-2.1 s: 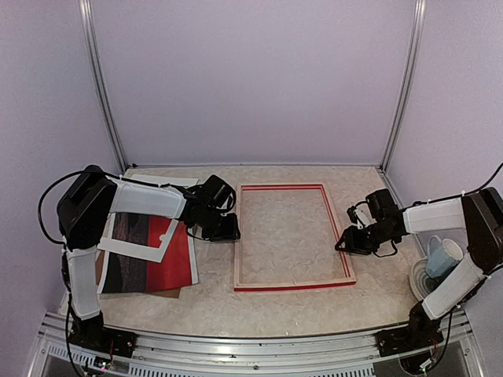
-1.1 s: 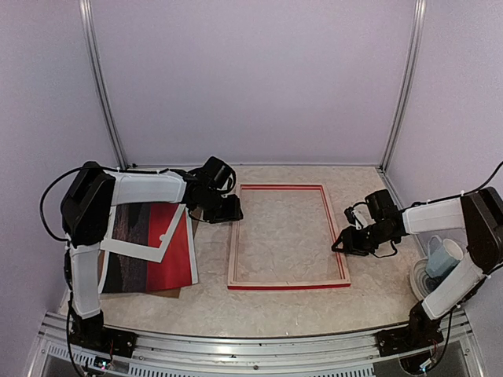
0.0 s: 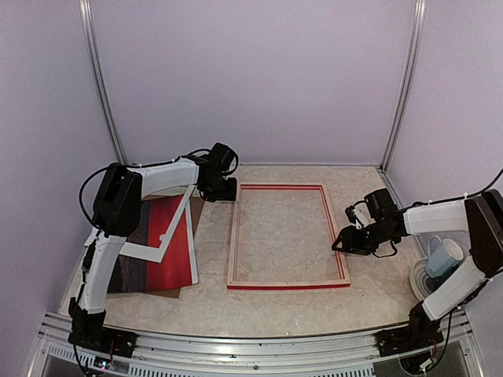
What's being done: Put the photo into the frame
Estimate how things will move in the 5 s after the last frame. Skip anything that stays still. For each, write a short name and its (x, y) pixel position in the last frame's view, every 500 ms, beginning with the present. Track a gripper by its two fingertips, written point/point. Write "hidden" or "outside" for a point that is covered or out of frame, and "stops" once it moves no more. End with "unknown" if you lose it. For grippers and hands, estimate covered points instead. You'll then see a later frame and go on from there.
red wooden picture frame: (284, 232) (284, 232) (284, 232) (285, 239) (286, 251) (286, 262) stops
robot's left gripper: (221, 197)/(235, 197) (226, 201)/(238, 201) (232, 203)/(239, 204) (236, 208)/(240, 208) (241, 215)/(245, 216) (249, 216)/(252, 218) (248, 215)/(256, 219) (247, 214)/(253, 217) (248, 214)/(251, 215) (251, 212)/(251, 212) (243, 215)/(250, 216)
robot's right gripper: (333, 247)/(345, 249) (333, 247)/(346, 249) (334, 216)/(348, 220) (330, 202)/(343, 206) (332, 206)/(346, 209) (334, 214)/(348, 216) (331, 215)/(345, 216) (332, 221)/(345, 222) (333, 221)/(344, 222) (331, 221)/(345, 223) (334, 212)/(348, 212)

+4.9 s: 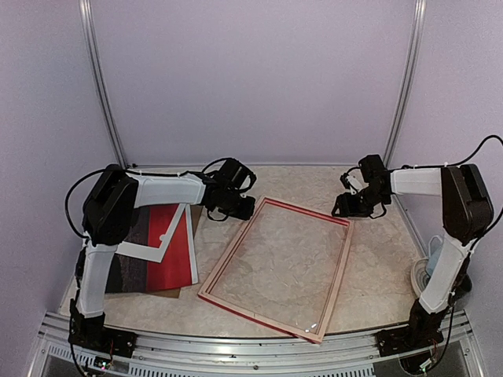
red wooden picture frame: (285, 261) (285, 261) (270, 234) (267, 226) (275, 218) (282, 215) (285, 221) (283, 231) stops
red and black sunset photo: (149, 239) (149, 239) (138, 233) (134, 229) stops
brown backing board: (149, 238) (149, 238) (138, 231) (134, 228) stops
robot's left gripper: (246, 213)/(252, 214) (222, 226)/(236, 228) (213, 237)/(229, 238) (213, 238)/(230, 239) (220, 229)/(248, 230) (237, 224)/(267, 229) (211, 221)/(240, 218) (194, 207)/(222, 200) (205, 198)/(233, 192) (228, 184)/(252, 178) (241, 197)/(263, 191)
robot's right gripper: (334, 214)/(348, 214) (329, 216)/(343, 212) (327, 217)/(329, 216) (333, 217)/(335, 216) (347, 211)/(350, 211) (353, 213)/(356, 213) (356, 223)/(359, 223) (353, 242)/(356, 242) (349, 246)/(359, 246) (328, 192)/(346, 194) (304, 193)/(320, 196)

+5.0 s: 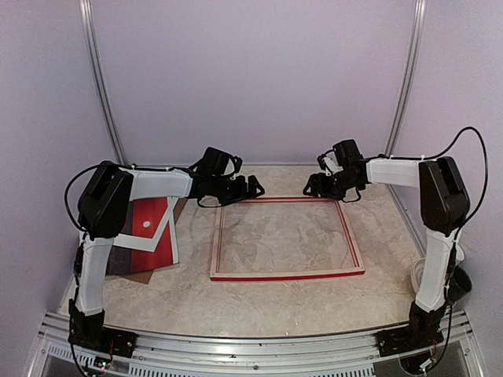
robot's left gripper: (241, 198)/(263, 192) (232, 202)/(255, 195) (227, 200)/(252, 196) stops
robot's right gripper: (305, 192)/(321, 195) (305, 193)/(321, 197) (305, 193)/(321, 197) (300, 197)/(315, 202) (291, 194)/(306, 199) (298, 196)/(314, 202) (311, 190)/(328, 196) (318, 193)/(335, 198) (317, 203)/(336, 205) (323, 215)/(344, 215) (330, 218)/(352, 217)

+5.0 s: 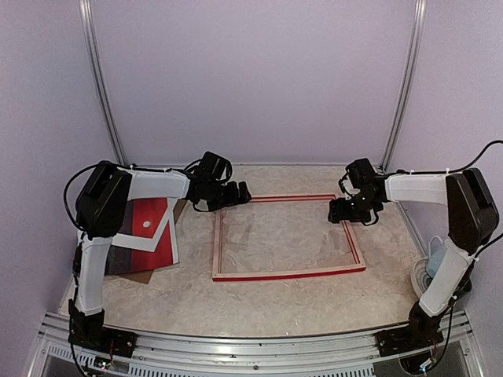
robot's left gripper: (226, 205)/(250, 198) (226, 209)/(255, 208) (223, 231)/(253, 237) (222, 242)/(252, 248) (221, 242)/(251, 248) (218, 238)/(248, 247) (220, 225)/(251, 231) (195, 236)/(224, 234) (205, 248)/(233, 245) (228, 267)/(256, 266) (229, 234)/(256, 230)
robot's right gripper: (330, 218)/(351, 218) (338, 223)/(359, 223) (339, 223)/(361, 224) (339, 222)/(360, 223) (339, 222)/(360, 223) (339, 221)/(360, 222) (337, 219)/(357, 221) (339, 222)/(354, 225) (333, 221)/(348, 226) (320, 195)/(334, 201) (331, 169)/(348, 174)

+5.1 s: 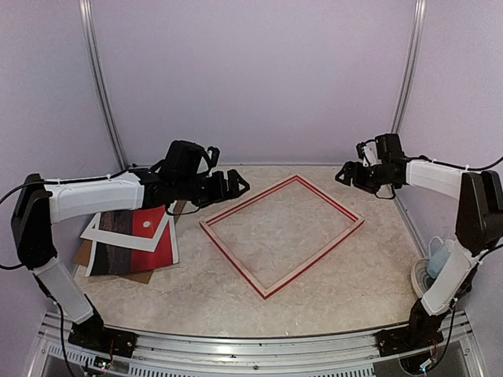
red wooden picture frame: (281, 225) (281, 225) (281, 225) (281, 226) (286, 231) (293, 237) stops
white mat board: (139, 207) (139, 207) (139, 207) (139, 207) (139, 207) (139, 207) (139, 207) (139, 207) (139, 207) (141, 207) (150, 207)
robot's left gripper: (223, 196)/(248, 188) (211, 191)/(234, 181) (216, 205)/(239, 196) (218, 213)/(241, 206) (221, 238)/(246, 234) (230, 264)/(257, 260) (195, 212)/(225, 205) (155, 219)/(185, 218) (154, 211)/(179, 207) (164, 215)/(187, 209) (175, 216)/(197, 208)
robot's right gripper: (336, 178)/(354, 184) (342, 221)/(360, 228) (335, 229)/(352, 236) (330, 229)/(347, 237) (327, 214)/(345, 222) (327, 210)/(345, 216) (336, 200)/(356, 205) (328, 192)/(349, 197) (316, 196)/(337, 200) (309, 192)/(330, 195) (272, 181)/(291, 185)

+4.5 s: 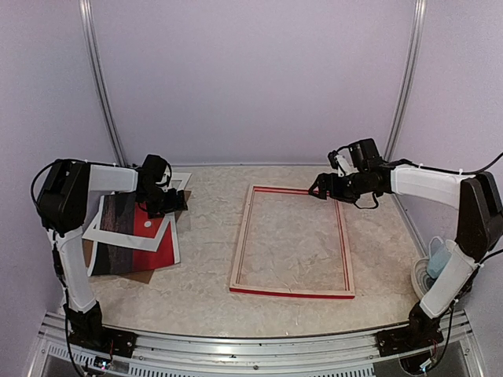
white mat board: (141, 207) (150, 207) (159, 207) (162, 206) (163, 204) (163, 204) (163, 204) (163, 203) (164, 202) (165, 210) (166, 212)
red and black sunset photo: (135, 229) (142, 229) (149, 230) (153, 231) stops
brown backing board: (134, 228) (141, 228) (148, 228) (151, 229) stops
robot's left gripper: (164, 215)/(187, 209) (175, 216)/(197, 208) (185, 220)/(205, 210) (187, 219)/(205, 206) (190, 211)/(206, 195) (189, 215)/(205, 199) (189, 214)/(204, 197) (191, 212)/(204, 194) (194, 211)/(207, 193) (195, 212)/(209, 195) (185, 219)/(204, 204)
robot's right gripper: (309, 192)/(330, 195) (272, 181)/(291, 185) (243, 181)/(260, 189) (234, 189)/(249, 199) (224, 183)/(236, 196) (212, 195)/(223, 209) (208, 199)/(217, 214) (203, 197)/(210, 212) (204, 205)/(207, 213) (205, 207)/(205, 209) (205, 210)/(211, 220)

